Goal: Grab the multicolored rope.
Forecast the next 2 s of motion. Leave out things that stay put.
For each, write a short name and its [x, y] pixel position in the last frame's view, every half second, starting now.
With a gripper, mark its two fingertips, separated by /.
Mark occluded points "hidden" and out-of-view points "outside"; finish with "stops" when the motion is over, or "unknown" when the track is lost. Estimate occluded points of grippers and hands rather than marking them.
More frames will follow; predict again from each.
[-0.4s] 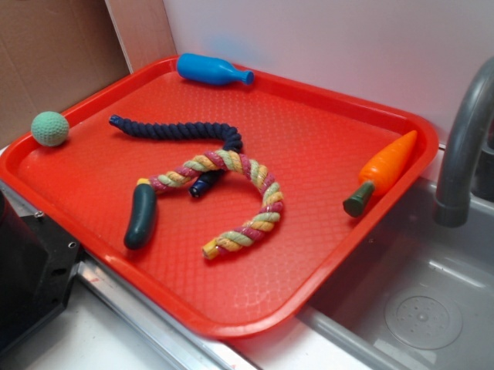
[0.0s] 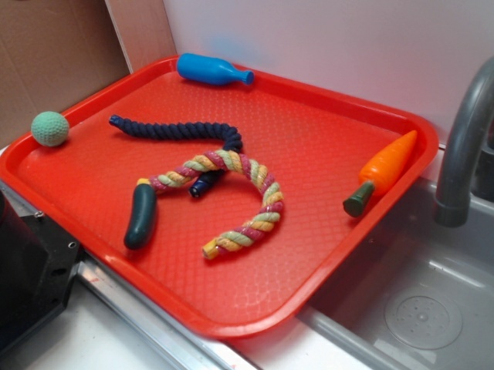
robot's right gripper: outside [154, 45]/[170, 68] [247, 115]/[237, 155] [249, 163]/[233, 204] [255, 169]/[248, 196]

